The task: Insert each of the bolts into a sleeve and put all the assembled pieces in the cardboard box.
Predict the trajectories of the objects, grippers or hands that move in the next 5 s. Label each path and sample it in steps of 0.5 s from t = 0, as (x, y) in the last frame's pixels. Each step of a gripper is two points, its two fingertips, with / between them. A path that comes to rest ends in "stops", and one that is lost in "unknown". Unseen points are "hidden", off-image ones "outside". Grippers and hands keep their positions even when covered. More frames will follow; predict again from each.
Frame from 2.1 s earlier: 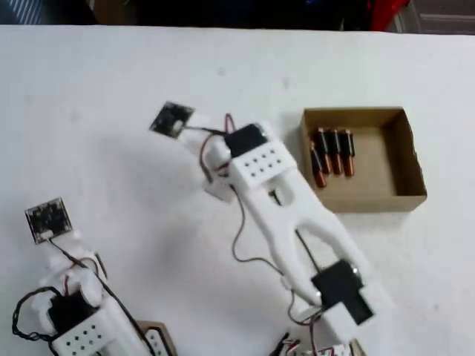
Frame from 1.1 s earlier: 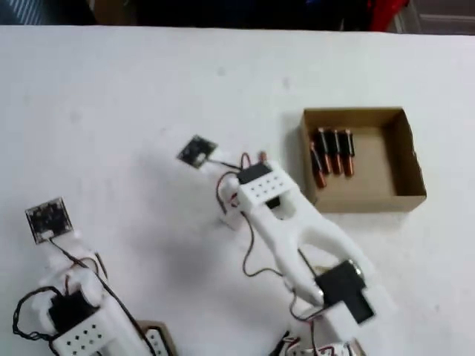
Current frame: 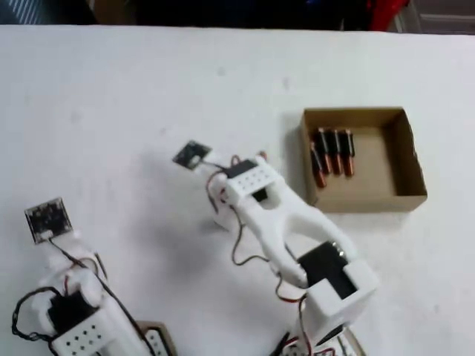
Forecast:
black sleeve: hidden hidden hidden hidden hidden hidden hidden (298, 207) (294, 206) (292, 206) (281, 203)
right gripper: (230, 220)/(244, 205) (226, 221)/(238, 207) (233, 214)/(243, 203) (235, 213)/(245, 202) (236, 208)/(247, 196) (244, 203)/(256, 191) (258, 205)/(271, 195) (282, 206)/(299, 198) (284, 205)/(301, 197) (281, 203)/(298, 194) (271, 200)/(288, 193)

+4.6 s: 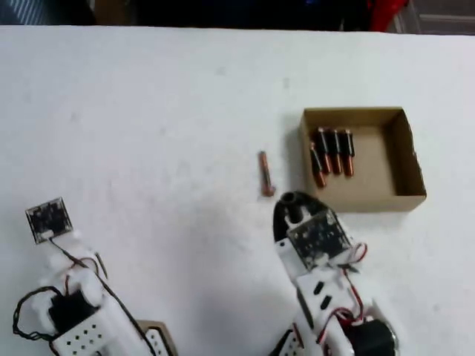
black sleeve: (292, 206) (285, 203) (301, 204) (314, 203) (321, 203) (324, 203) (326, 204) (333, 206) (337, 208) stops
left gripper: (72, 240)/(79, 237) (74, 239)/(81, 236) (87, 233)/(94, 231) (109, 222)/(117, 222) (115, 209)/(122, 210) (114, 189)/(121, 191) (139, 171)/(147, 173) (203, 151)/(212, 156) (229, 156)/(244, 163) (253, 165)/(271, 171) (256, 168)/(275, 167)
right gripper: (281, 202)/(298, 194) (274, 200)/(292, 194) (292, 201)/(309, 197) (304, 199)/(322, 197) (312, 199)/(330, 198) (315, 199)/(332, 198) (317, 199)/(335, 199) (324, 201)/(342, 201) (328, 202)/(346, 203) stops

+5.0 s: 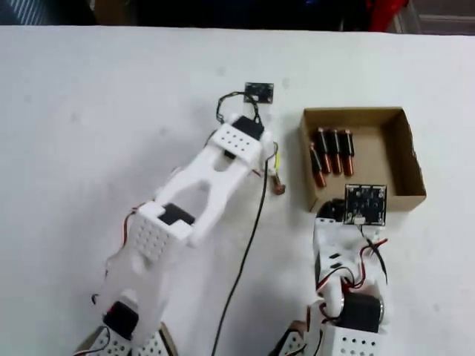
copper bolt: (272, 174) (272, 174) (272, 174) (271, 174) (243, 167) (215, 159) (187, 151) (181, 156) (173, 169) (166, 189) (158, 198)
left gripper: (256, 168)/(275, 167) (259, 163)/(276, 162) (262, 169)/(277, 169) (266, 174)/(278, 175) (238, 168)/(249, 169) (210, 161)/(220, 164) (182, 154)/(191, 158) (174, 159)/(184, 163) (165, 173)/(175, 178) (158, 193)/(167, 198) (150, 200)/(158, 207)

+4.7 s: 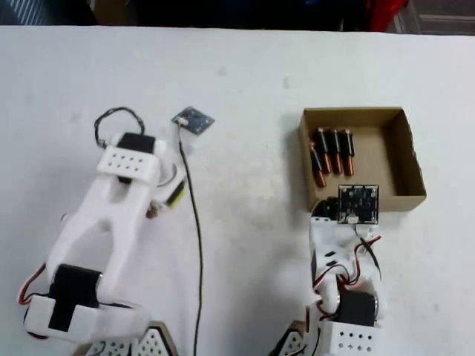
copper bolt: (164, 197) (154, 199) (157, 203) (159, 206) (159, 208) (161, 210) (162, 209) (160, 205) (160, 205) (160, 206) hidden
left gripper: (155, 200)/(164, 206) (146, 200)/(154, 208) (149, 204)/(155, 212) (149, 205)/(153, 213) (150, 207)/(153, 216) (151, 208)/(154, 217) (152, 208)/(156, 217) (150, 203)/(153, 212) (149, 204)/(153, 213) (149, 205)/(152, 214) (145, 200)/(148, 210)

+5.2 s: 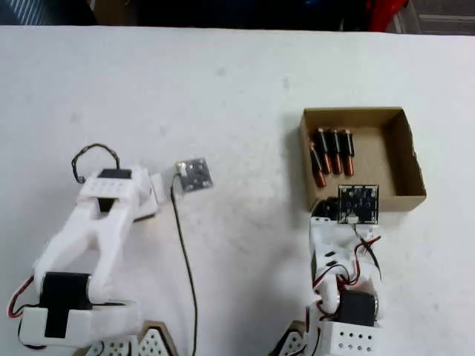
left gripper: (143, 196)/(145, 206) (141, 194)/(140, 206) (145, 192)/(145, 206) (144, 183)/(148, 196) (143, 177)/(152, 187) (140, 184)/(157, 190) (141, 191)/(160, 188) (142, 199)/(163, 187) (144, 210)/(172, 187) (144, 212)/(168, 183) (143, 211)/(164, 179)

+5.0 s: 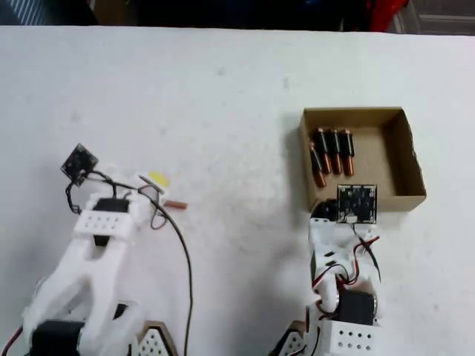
copper bolt: (161, 202) (161, 202) (161, 202) (155, 208) (149, 208) (150, 193) (147, 150) (144, 122) (161, 114) (183, 108) (207, 115)
black sleeve: (331, 209) (331, 209) (331, 209) (331, 209) (331, 209) (331, 209) (302, 206) (259, 204) (220, 202) (204, 199) (209, 197)
left gripper: (143, 211)/(164, 179) (145, 207)/(159, 183) (147, 205)/(154, 187) (143, 203)/(151, 196) (141, 198)/(151, 195) (144, 182)/(155, 182) (141, 144)/(153, 143) (138, 121)/(152, 119) (153, 115)/(170, 115) (175, 109)/(193, 110) (199, 113)/(217, 117)
right gripper: (321, 203)/(339, 203) (321, 203)/(339, 203) (321, 203)/(339, 203) (321, 203)/(339, 203) (321, 203)/(339, 203) (321, 203)/(339, 203) (292, 201)/(309, 197) (249, 200)/(265, 192) (209, 200)/(223, 189) (193, 198)/(207, 185) (198, 197)/(214, 182)

